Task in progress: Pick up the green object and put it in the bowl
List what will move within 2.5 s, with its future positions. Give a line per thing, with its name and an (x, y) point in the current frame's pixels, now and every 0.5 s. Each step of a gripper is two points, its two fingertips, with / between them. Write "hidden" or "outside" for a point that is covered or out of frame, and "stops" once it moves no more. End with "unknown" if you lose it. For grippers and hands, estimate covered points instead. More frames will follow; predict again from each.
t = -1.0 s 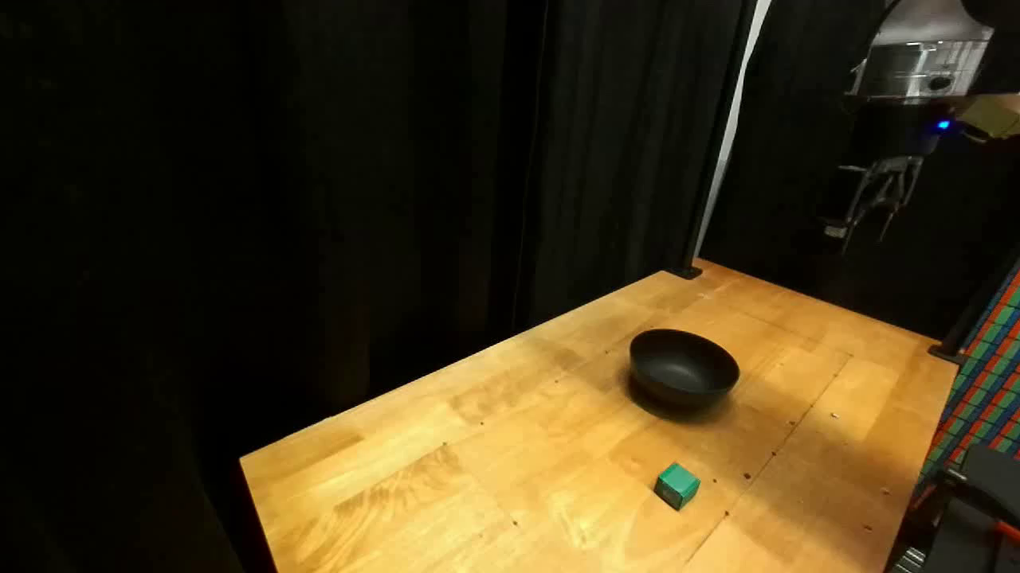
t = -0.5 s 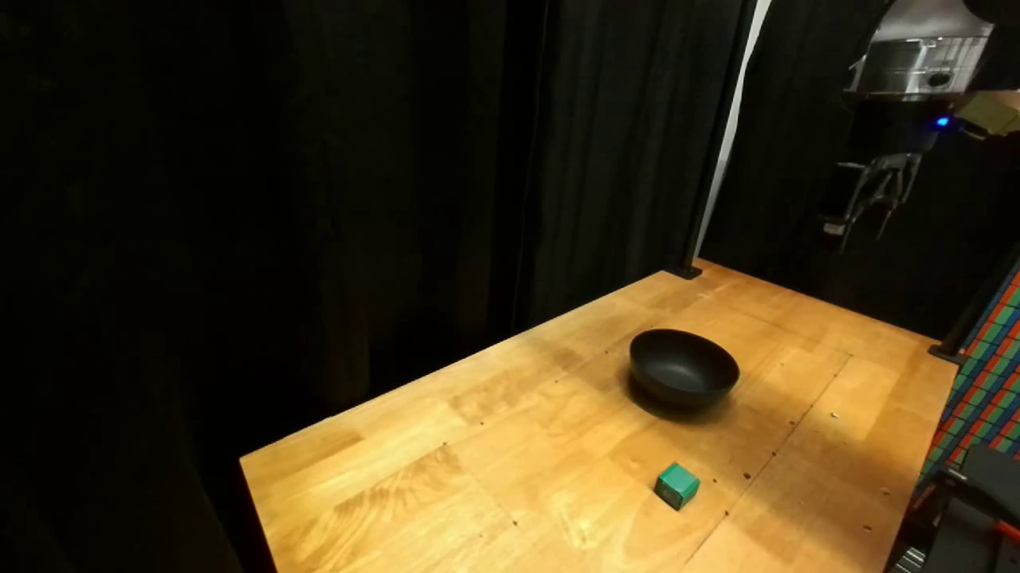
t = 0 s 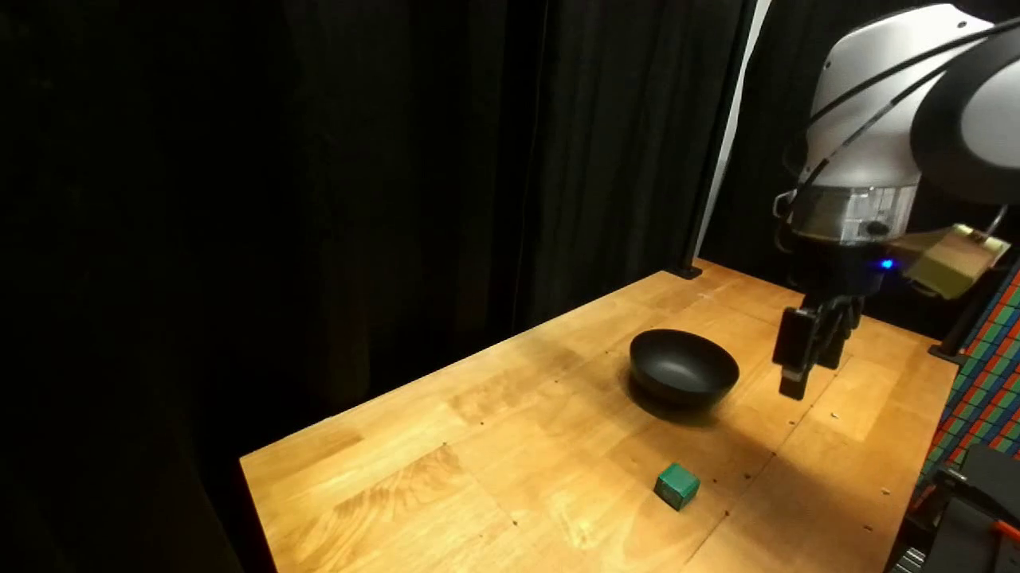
green cube: (676, 485) (676, 485) (676, 486) (678, 483) (719, 420) (721, 353)
gripper: (824, 367)/(793, 396) (753, 440)/(715, 475) (714, 465)/(675, 501) (681, 487)/(659, 508) (722, 434)/(701, 452) (743, 335)/(719, 349)

